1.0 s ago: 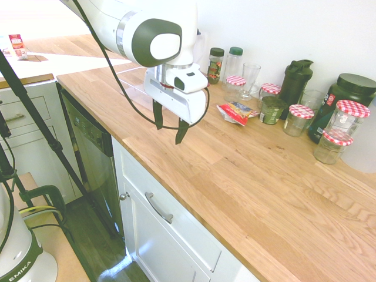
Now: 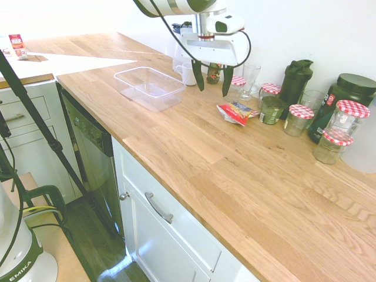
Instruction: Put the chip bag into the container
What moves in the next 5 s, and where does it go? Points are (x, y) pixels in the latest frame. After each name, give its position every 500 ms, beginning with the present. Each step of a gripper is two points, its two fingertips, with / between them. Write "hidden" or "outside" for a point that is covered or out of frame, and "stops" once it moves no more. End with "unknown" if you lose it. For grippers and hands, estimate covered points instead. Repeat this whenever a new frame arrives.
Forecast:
red chip bag: (237, 113) (237, 113) (237, 113) (237, 114) (236, 114) (236, 113) (226, 102) (202, 70) (175, 62) (149, 66) (149, 74)
robot gripper: (201, 90)/(224, 96) (212, 88)/(233, 90) (214, 102)/(235, 104) (217, 108)/(236, 108) (220, 111)/(236, 111) (224, 109)/(233, 112) (218, 97)/(221, 99) (195, 66)/(199, 67) (169, 57)/(172, 58) (142, 61)/(146, 62) (141, 69)/(146, 69)

